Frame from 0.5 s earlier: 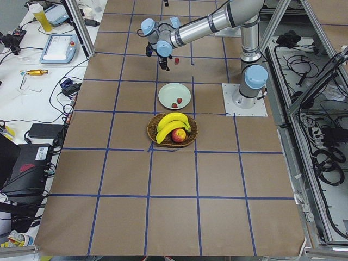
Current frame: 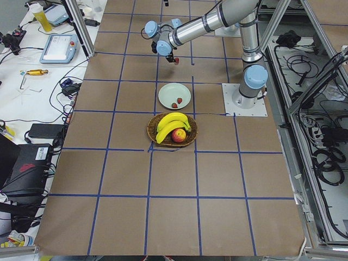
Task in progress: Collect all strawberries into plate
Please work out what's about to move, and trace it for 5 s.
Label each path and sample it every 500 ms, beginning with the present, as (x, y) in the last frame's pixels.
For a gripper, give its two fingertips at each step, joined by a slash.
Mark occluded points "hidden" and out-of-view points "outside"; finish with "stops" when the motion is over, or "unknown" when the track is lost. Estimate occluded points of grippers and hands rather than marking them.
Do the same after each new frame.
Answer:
red strawberry: (177, 61) (177, 61) (177, 61) (175, 63) (171, 67) (169, 75) (170, 87) stops
robot's left gripper: (175, 61)/(176, 50) (176, 63)/(177, 53) (177, 63)/(177, 55) (177, 62)/(177, 58) (172, 63)/(172, 59) (168, 77)/(169, 73) (171, 90)/(172, 86) (165, 91)/(168, 81) (153, 76)/(154, 66) (158, 54)/(157, 43) (164, 45)/(164, 35)

